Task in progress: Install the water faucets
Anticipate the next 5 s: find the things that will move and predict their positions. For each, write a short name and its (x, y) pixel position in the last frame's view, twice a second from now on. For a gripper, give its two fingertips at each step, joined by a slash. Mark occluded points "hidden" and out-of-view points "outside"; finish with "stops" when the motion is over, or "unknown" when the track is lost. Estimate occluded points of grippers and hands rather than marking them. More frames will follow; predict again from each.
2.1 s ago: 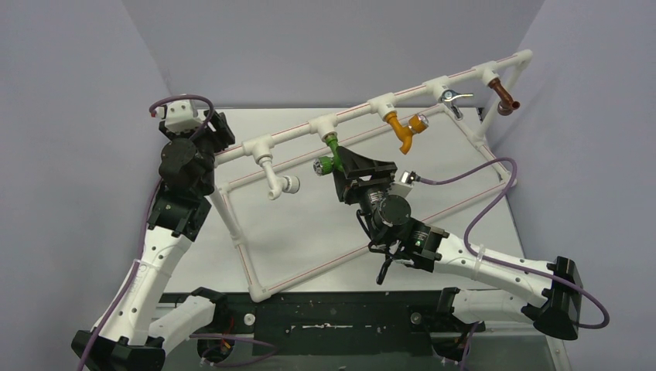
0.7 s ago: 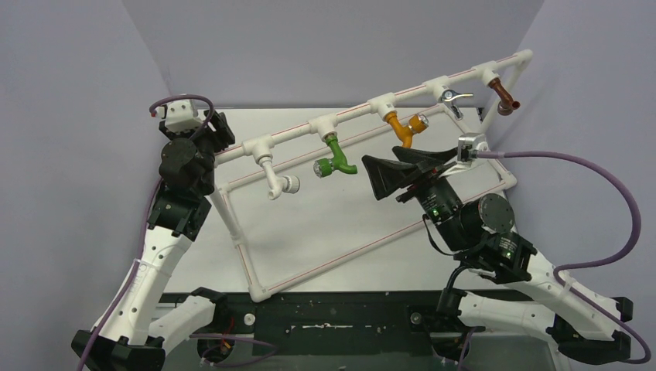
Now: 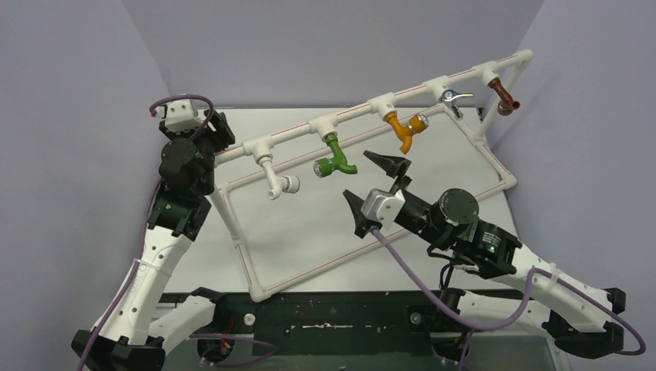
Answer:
robot's right gripper: (343, 190)/(362, 152) (339, 184)/(344, 160) (334, 172)/(339, 155) (331, 170)/(333, 159) (332, 165)/(334, 158) (333, 159)/(341, 153) (338, 154)/(347, 153) (344, 150)/(348, 154) (348, 151)/(347, 157) (348, 151)/(347, 158) (344, 146)/(340, 163)

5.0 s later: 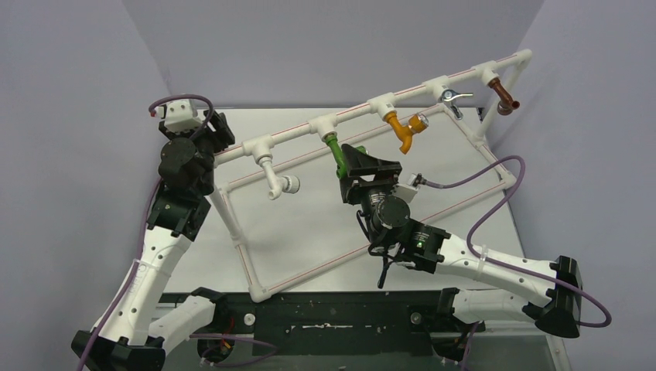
robot's right gripper: (343, 146)/(340, 164) (349, 150)/(351, 167) (349, 165)/(365, 171) (342, 168)/(371, 147) (334, 188)/(354, 155) (336, 175)/(348, 153) (332, 167)/(341, 149) (337, 156)/(340, 151) (336, 158)/(343, 152) stops

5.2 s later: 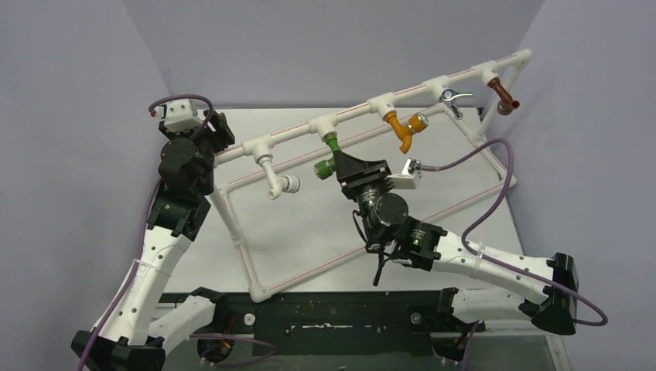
robot's right gripper: (337, 152)/(341, 157) (337, 150)/(337, 156) (339, 151)/(337, 157) (342, 143)/(335, 161) (341, 144)/(336, 166) (352, 144)/(359, 162) (344, 157)/(372, 152) (344, 180)/(373, 145) (335, 190)/(345, 161) (331, 173)/(335, 155) (329, 165)/(331, 154)

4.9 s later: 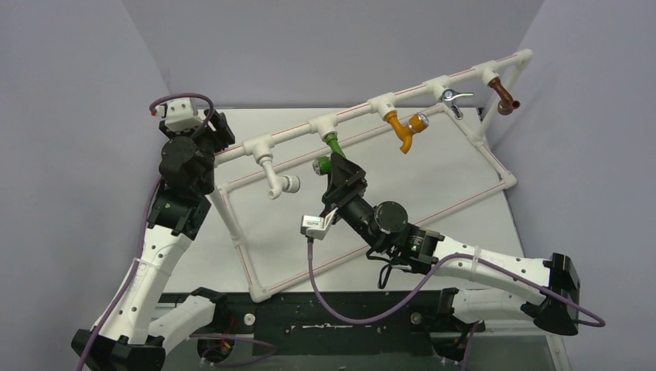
robot's right gripper: (329, 167)/(331, 154) (330, 160)/(332, 154) (329, 156)/(336, 149) (334, 151)/(346, 148) (341, 148)/(348, 152) (345, 147)/(346, 155) (345, 147)/(343, 155) (343, 146)/(340, 159) (339, 149)/(337, 172) (365, 153)/(365, 174) (373, 160)/(388, 162)

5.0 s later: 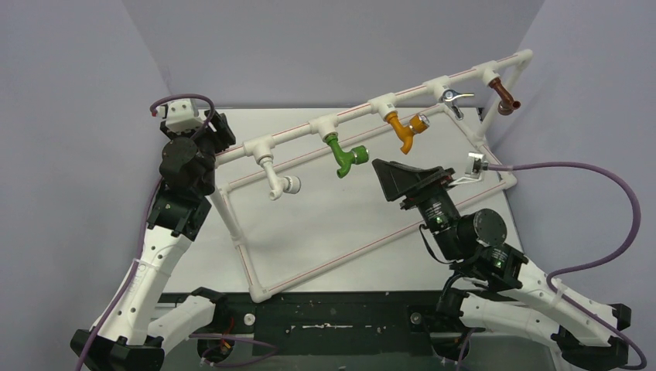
robot's right gripper: (373, 160)/(388, 161) (348, 181)/(373, 145) (344, 192)/(355, 157) (335, 178)/(340, 156) (336, 163)/(340, 148) (337, 158)/(339, 152) (335, 158)/(341, 151) (334, 155)/(343, 151) (337, 152)/(345, 152) (341, 151)/(343, 156) (342, 151)/(342, 157)

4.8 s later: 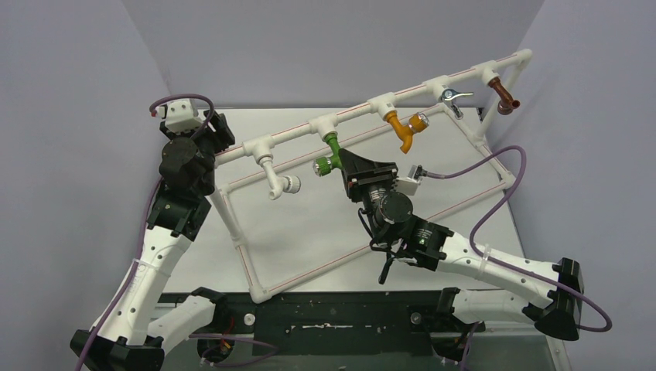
robot's right gripper: (342, 150)/(342, 156) (342, 151)/(341, 157) (344, 140)/(338, 161) (346, 141)/(347, 164) (358, 141)/(374, 156) (340, 156)/(374, 132) (342, 184)/(363, 146) (336, 185)/(342, 158) (333, 171)/(336, 153) (337, 162)/(339, 151) (335, 159)/(338, 153)

